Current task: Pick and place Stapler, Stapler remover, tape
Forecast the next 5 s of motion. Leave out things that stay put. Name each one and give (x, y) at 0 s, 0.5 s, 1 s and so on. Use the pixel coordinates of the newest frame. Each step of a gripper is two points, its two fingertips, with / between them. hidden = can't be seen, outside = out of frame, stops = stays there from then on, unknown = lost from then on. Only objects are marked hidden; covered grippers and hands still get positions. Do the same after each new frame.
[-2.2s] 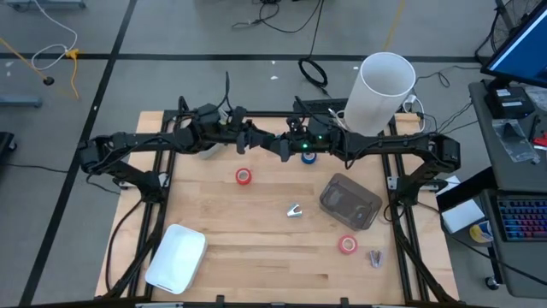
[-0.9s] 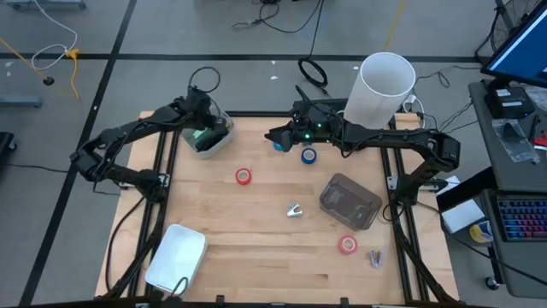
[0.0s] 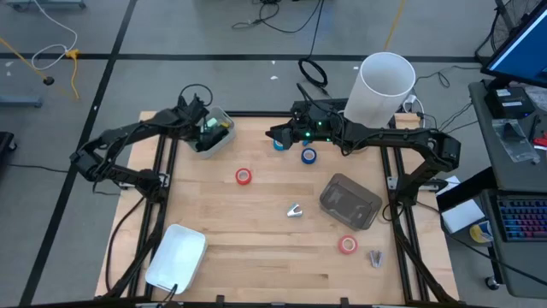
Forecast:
robot's left gripper: (190, 134)/(194, 135) (191, 132)/(196, 132) (227, 114)/(231, 115) (252, 109)/(254, 112) (274, 113)/(276, 117) (304, 121)/(306, 125) (310, 127)/(314, 134) (309, 128)/(315, 136) (301, 128)/(307, 134) (287, 125)/(291, 134) (253, 125)/(257, 133)
robot's right gripper: (266, 132)/(270, 128) (266, 132)/(270, 129) (268, 134)/(272, 130) (275, 140)/(280, 134) (313, 141)/(315, 133) (337, 145)/(337, 136) (338, 145)/(337, 137) (338, 145)/(337, 137) (342, 141)/(340, 134) (354, 132)/(350, 124) (312, 133)/(314, 121)

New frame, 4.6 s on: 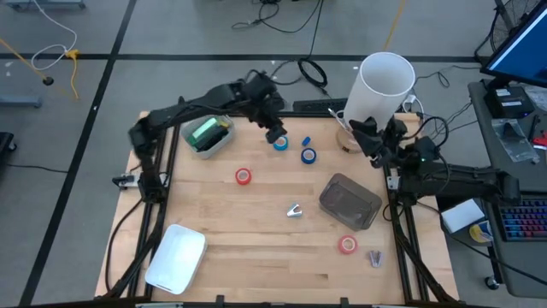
robot's left gripper: (283, 124)/(287, 132) (247, 125)/(250, 134) (228, 134)/(229, 144) (221, 139)/(221, 149) stops
robot's right gripper: (352, 130)/(349, 121) (300, 131)/(305, 119) (264, 119)/(275, 109) (259, 117)/(270, 112) (280, 129)/(291, 129) (283, 132)/(293, 135) (281, 136)/(289, 140) (282, 128)/(289, 132) (275, 120)/(282, 124) (302, 130)/(310, 134) (309, 130)/(317, 134)

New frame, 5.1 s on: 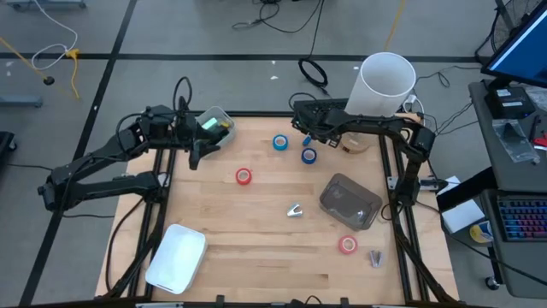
small blue stapler: (306, 141) (306, 141) (306, 141) (306, 141) hidden hidden hidden hidden hidden (247, 128) (243, 140)
robot's left gripper: (219, 136)/(221, 146) (219, 134)/(221, 144) (219, 133)/(221, 144) (219, 133)/(222, 143) (219, 133)/(222, 143) (219, 133)/(222, 143) (219, 133)/(222, 143) (219, 133)/(222, 143) (220, 132)/(222, 142) (234, 135)/(236, 142) (244, 139)/(246, 145)
robot's right gripper: (309, 130)/(317, 134) (304, 136)/(311, 140) (305, 136)/(312, 140) (302, 140)/(308, 144) (302, 136)/(309, 141) (303, 136)/(310, 140) (304, 137)/(309, 139) (294, 137)/(297, 139) (270, 130)/(272, 132) (243, 128)/(244, 128) (241, 140)/(241, 139)

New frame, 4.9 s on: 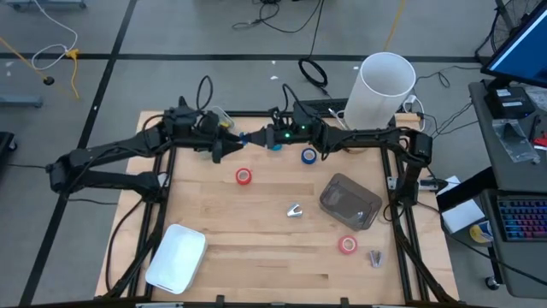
small blue stapler: (243, 139) (242, 143) (242, 147) (243, 149) (244, 151) (242, 148) (242, 146) stops
robot's left gripper: (243, 139)/(245, 145) (245, 144)/(246, 150) (245, 147)/(245, 153) stops

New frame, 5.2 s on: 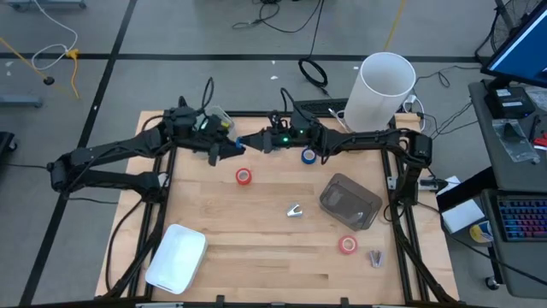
small blue stapler: (238, 143) (290, 165) (333, 175) (343, 175) stops
robot's right gripper: (240, 139)/(241, 138) (239, 138)/(241, 136) (242, 140)/(243, 137) (286, 156)/(291, 152) (342, 153)/(348, 147) (355, 166)/(361, 158) (354, 171)/(360, 162) (351, 174)/(353, 164) (349, 176)/(349, 166) (348, 177)/(348, 167) (345, 178)/(344, 169)

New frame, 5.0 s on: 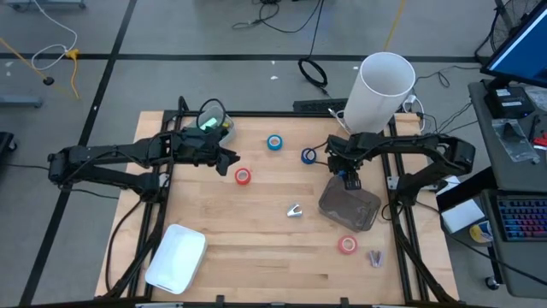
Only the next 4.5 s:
small blue stapler: (342, 174) (341, 173) (341, 173) (341, 172) (337, 167) (311, 161) (295, 165) (291, 167) (286, 167) (282, 167)
robot's left gripper: (237, 153)/(242, 157) (237, 153)/(242, 157) (237, 153)/(242, 157) (237, 153)/(242, 157) (238, 152)/(242, 157) (257, 151)/(260, 156) (278, 161)/(279, 167) (284, 158)/(285, 164) stops
robot's right gripper: (345, 178)/(344, 169) (346, 175)/(346, 168) (346, 177)/(345, 171) (346, 174)/(346, 171) (344, 167)/(344, 163) (307, 164)/(307, 161) (296, 168)/(296, 165) (292, 168)/(292, 165) (291, 168)/(290, 165) (287, 168)/(286, 166)

